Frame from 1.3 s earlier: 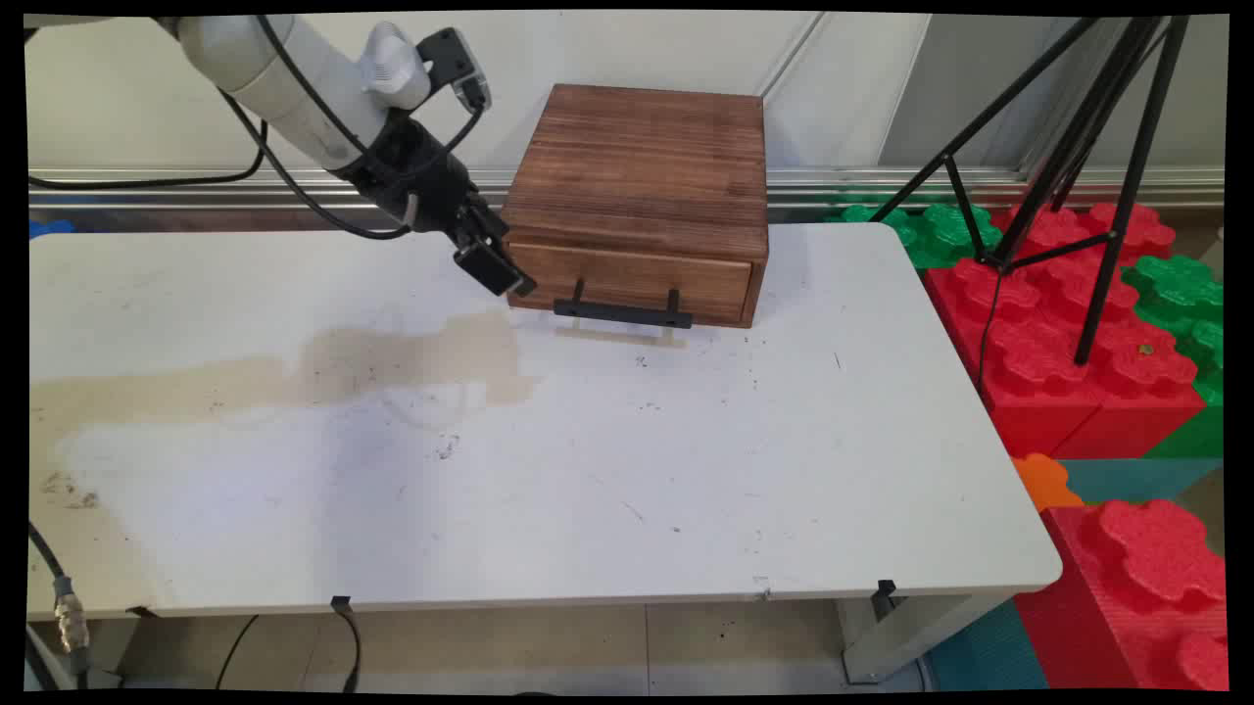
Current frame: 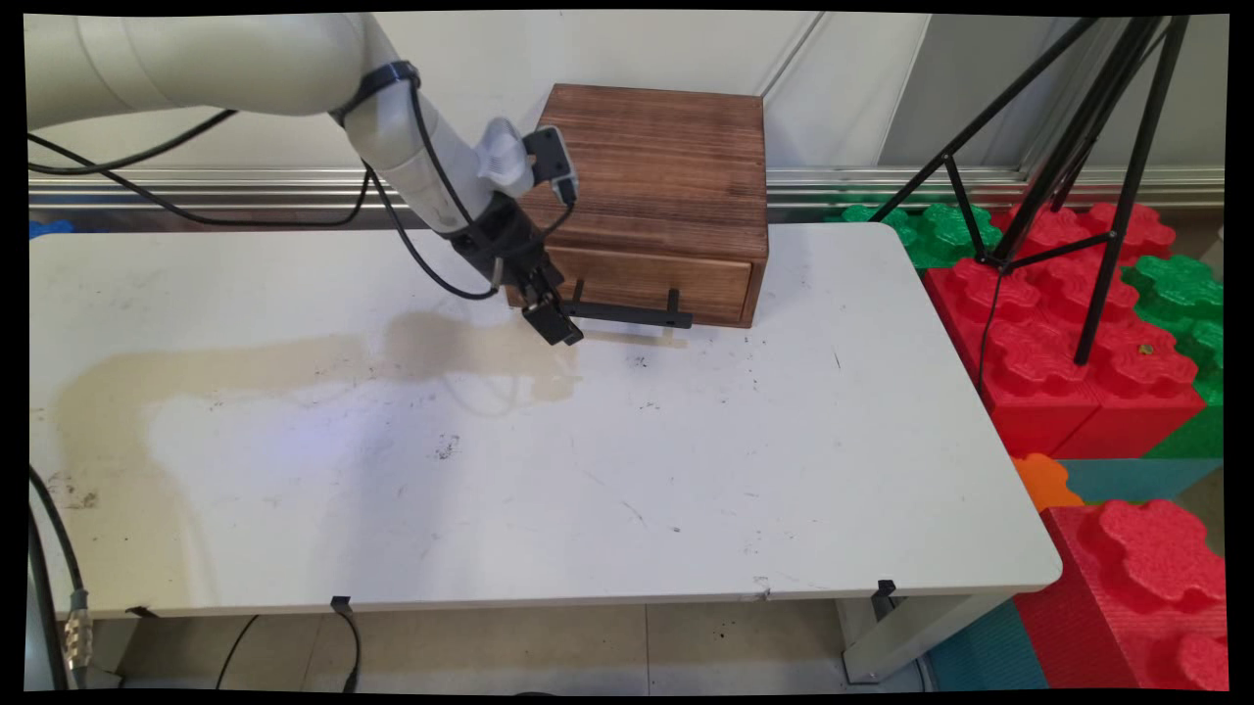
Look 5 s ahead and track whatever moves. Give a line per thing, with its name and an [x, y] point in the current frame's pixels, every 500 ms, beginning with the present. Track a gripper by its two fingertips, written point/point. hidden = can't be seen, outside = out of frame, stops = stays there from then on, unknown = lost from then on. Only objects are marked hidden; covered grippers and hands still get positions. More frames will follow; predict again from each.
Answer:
wooden drawer with black handle: [639, 215] [639, 215] [639, 215] [639, 216] [638, 221] [636, 231] [634, 243] [632, 258] [630, 274] [629, 290] [626, 307]
blue block: hidden hidden hidden hidden hidden hidden [629, 258] [626, 273] [624, 288] [620, 303] [617, 317]
robot gripper: [570, 343]/[578, 331] [585, 348]/[587, 320] [597, 354]/[596, 313] [601, 362]/[603, 313] [600, 373]/[604, 318] [600, 388]/[605, 331] [599, 406]/[607, 347] [597, 429]/[608, 366] [595, 452]/[609, 385] [593, 475]/[609, 404] [589, 500]/[606, 426]

